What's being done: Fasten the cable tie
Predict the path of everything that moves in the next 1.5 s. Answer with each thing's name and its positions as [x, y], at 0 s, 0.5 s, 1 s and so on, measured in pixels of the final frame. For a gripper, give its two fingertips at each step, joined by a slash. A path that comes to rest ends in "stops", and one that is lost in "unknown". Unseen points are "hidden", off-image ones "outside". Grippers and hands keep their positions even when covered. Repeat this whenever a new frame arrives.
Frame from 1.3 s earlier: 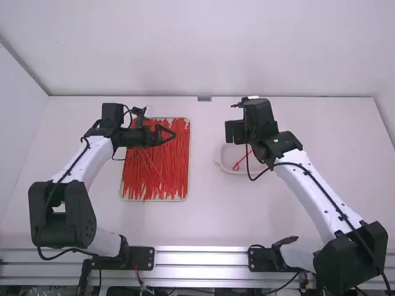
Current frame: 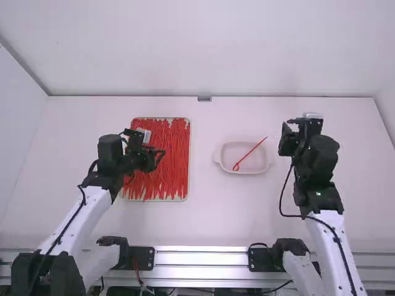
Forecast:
robot's left gripper: [155, 149]/[164, 152] [143, 172]/[146, 173] [136, 184]/[136, 184] [132, 175]/[132, 175]
robot's right gripper: [285, 124]/[299, 124] [285, 153]/[288, 153] [281, 170]/[281, 170] [282, 170]/[282, 170]

